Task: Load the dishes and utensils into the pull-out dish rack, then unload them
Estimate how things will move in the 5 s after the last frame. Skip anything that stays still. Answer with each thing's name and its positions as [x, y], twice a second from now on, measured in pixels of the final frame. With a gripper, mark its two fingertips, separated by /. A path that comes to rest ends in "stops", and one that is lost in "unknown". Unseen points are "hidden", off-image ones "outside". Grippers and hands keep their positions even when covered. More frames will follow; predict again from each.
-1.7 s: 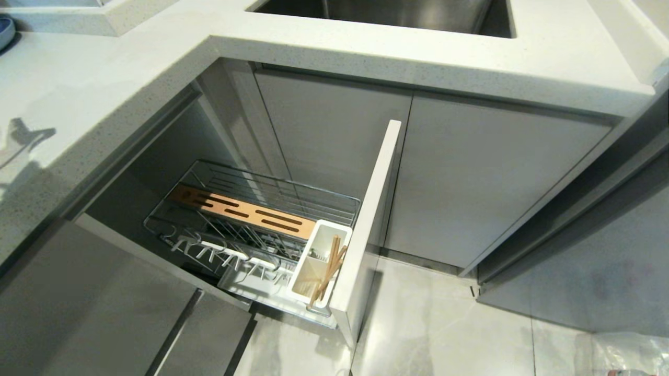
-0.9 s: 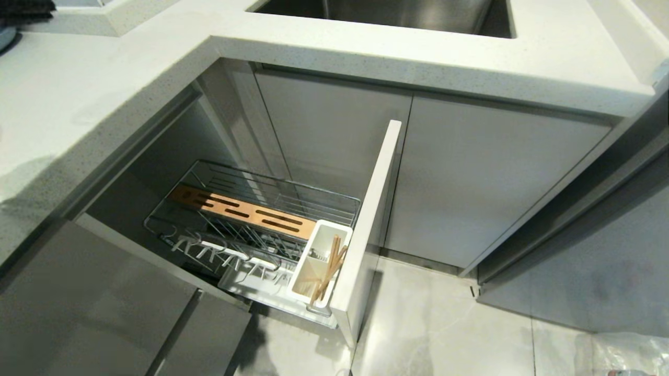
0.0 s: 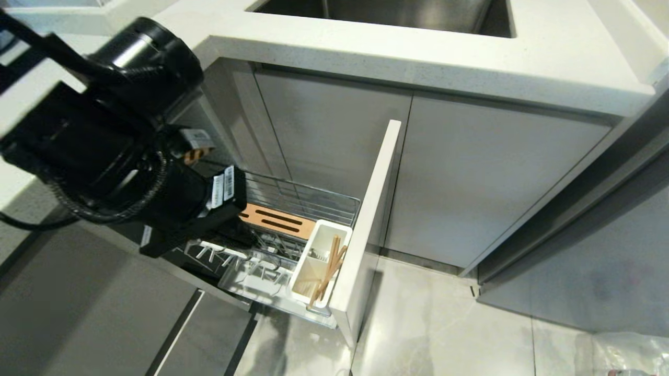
wooden chopsticks: [317, 289] [317, 289] [317, 289] [317, 289] [317, 289] [317, 289] [317, 289] [316, 290] [313, 290] [300, 275] [281, 249]
robot's left gripper: [251, 240]/[252, 240] [281, 272]/[282, 272] [295, 290]/[297, 290] [291, 303]/[312, 292] [283, 317]/[327, 293] [286, 333]/[338, 305] [289, 337]/[342, 309] [298, 332]/[332, 313] [314, 324]/[318, 321] [310, 308]/[315, 305] [299, 280]/[304, 276]

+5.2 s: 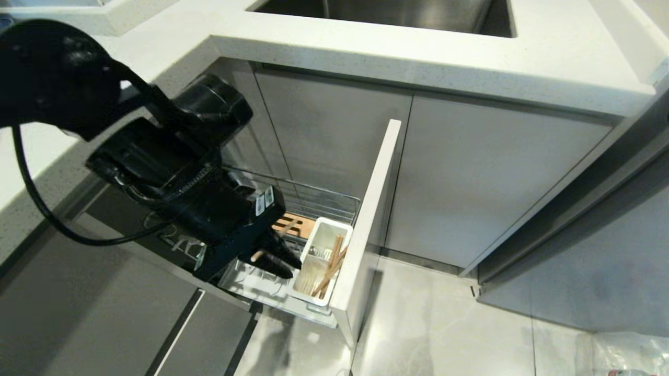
wooden chopsticks: [274, 239] [162, 147] [50, 55] hidden hidden hidden hidden hidden hidden hidden hidden
robot's left gripper: [292, 272]/[297, 268] [247, 230]/[252, 224] [92, 120]/[95, 112] outside outside outside outside outside outside outside outside

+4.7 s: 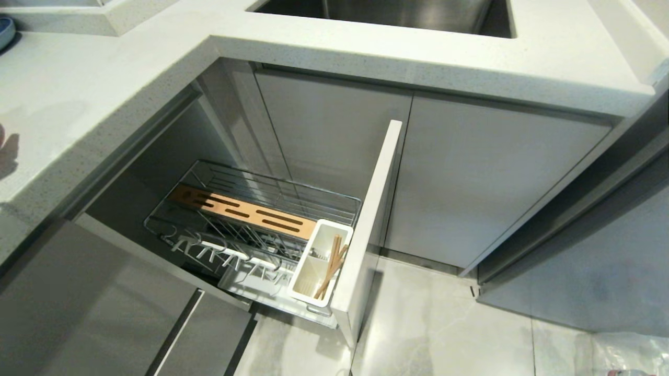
gray pull-out dish rack drawer: [290, 239] [290, 239] [290, 239] [290, 239] [290, 239] [289, 239] [289, 239] [284, 237] [263, 228] [240, 219] [221, 211]
robot's left gripper: outside outside outside [225, 80]/[225, 78] [332, 191]/[334, 190] [376, 239]/[378, 239] [385, 252]/[386, 251] [369, 243]/[370, 243] [336, 222]/[338, 222] [285, 200]/[286, 200] [239, 192]/[241, 192]

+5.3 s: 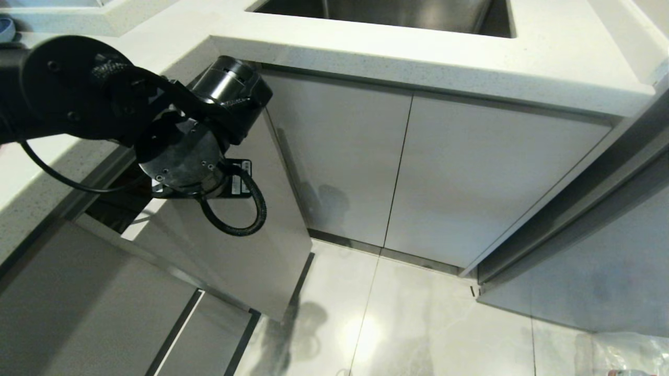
gray pull-out dish rack drawer: [211, 207] [199, 202] [192, 200] [192, 200] [191, 200] [191, 200] [191, 200] [191, 200] [191, 200] [196, 203] [210, 215]
robot's left gripper: [212, 185]/[213, 185] [173, 177]/[175, 177] [172, 177]/[174, 177] [216, 182]/[218, 182] [165, 145]/[167, 144] outside outside outside outside stops

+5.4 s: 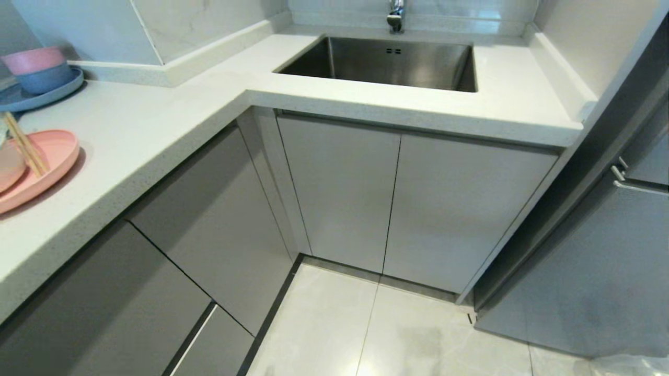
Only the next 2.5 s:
wooden chopsticks: [26, 145] [67, 159] [100, 172] [125, 185] [130, 188] [135, 191]
gray pull-out dish rack drawer: [222, 225] [233, 242] [241, 259] [249, 274] [252, 278] [254, 282]

